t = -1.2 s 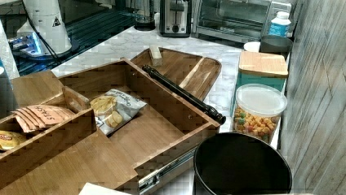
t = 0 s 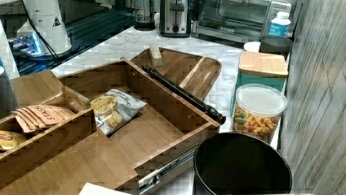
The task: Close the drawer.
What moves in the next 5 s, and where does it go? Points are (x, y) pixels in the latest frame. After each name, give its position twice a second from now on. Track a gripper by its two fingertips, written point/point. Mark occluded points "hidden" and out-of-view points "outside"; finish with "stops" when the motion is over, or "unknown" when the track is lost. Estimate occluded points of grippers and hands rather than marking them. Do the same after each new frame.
wooden drawer with black handle: (137, 115) (137, 115) (137, 115) (137, 115) (137, 115) (134, 116) (115, 125) (96, 134) (77, 143) (71, 146) (66, 149)
black robot gripper: outside outside (207, 77)/(204, 76) (203, 84)/(200, 83) (201, 91)/(198, 89) (195, 98)/(192, 96) (175, 107)/(172, 105) (155, 117)/(152, 115) (135, 126)/(132, 124) (127, 125)/(124, 123) (119, 124)/(116, 122)

